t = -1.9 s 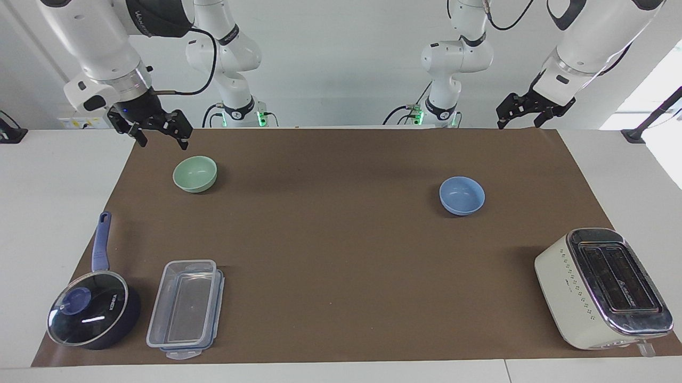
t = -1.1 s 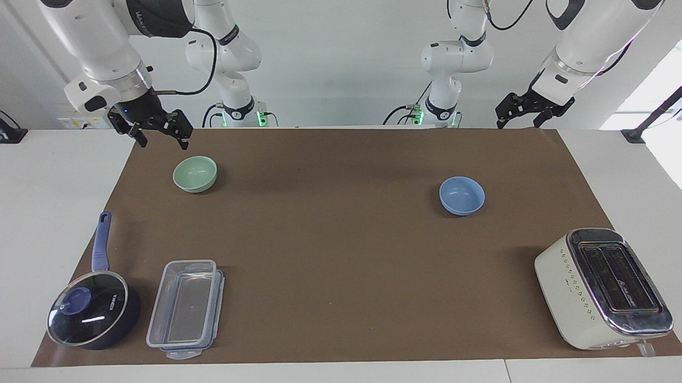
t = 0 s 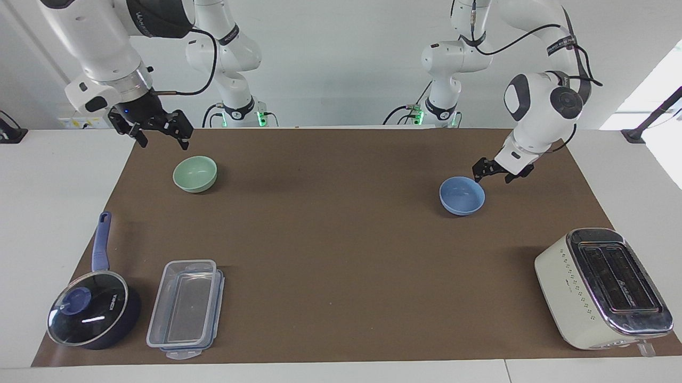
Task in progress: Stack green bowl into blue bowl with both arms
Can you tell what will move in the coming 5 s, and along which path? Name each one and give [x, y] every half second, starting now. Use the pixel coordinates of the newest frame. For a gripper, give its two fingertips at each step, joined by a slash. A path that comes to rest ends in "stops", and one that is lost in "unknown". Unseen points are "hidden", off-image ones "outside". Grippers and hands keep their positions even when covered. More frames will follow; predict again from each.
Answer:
green bowl: [195, 174] [195, 174] [195, 174] [195, 174] [195, 174] [195, 174] [197, 174] [196, 173] [234, 173] [286, 170] [326, 171]
blue bowl: [461, 196] [461, 196] [461, 196] [450, 192] [415, 189] [372, 185] [344, 185] stops
robot's left gripper: [478, 180]/[506, 180] [470, 189]/[497, 190] [470, 191]/[483, 192] [476, 192]/[477, 192] [466, 190]/[467, 190] [374, 178]/[375, 178] [361, 183]/[362, 183] [357, 185]/[364, 185] [404, 177]/[432, 175] [500, 159]/[530, 158] [506, 138]/[539, 138]
robot's right gripper: [146, 145]/[185, 147] [147, 145]/[185, 147] [152, 158]/[188, 160] [164, 172]/[195, 173] [163, 176]/[192, 175] [165, 178]/[193, 175] [174, 178]/[184, 176] [174, 176]/[175, 176] [208, 177]/[209, 177] [263, 172]/[264, 171] [306, 176]/[307, 176]

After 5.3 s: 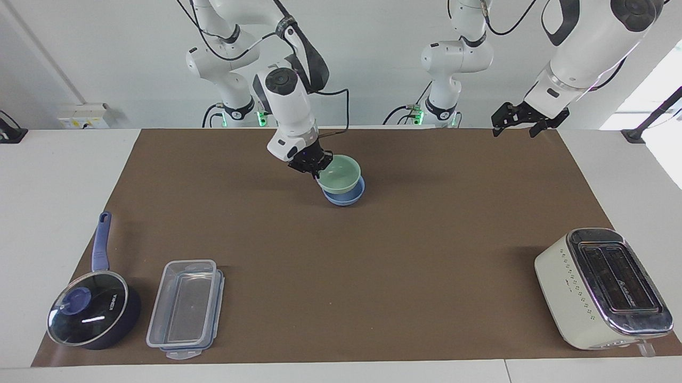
robot's right gripper: [317, 177]/[318, 177] [318, 178]/[320, 178] [322, 183]/[323, 183] [321, 183]/[322, 182] [321, 183]/[322, 183] [317, 183]/[328, 182] [303, 179]/[331, 176] [251, 175]/[282, 175] [191, 172]/[225, 175] [147, 156]/[184, 160] [141, 143]/[180, 148]

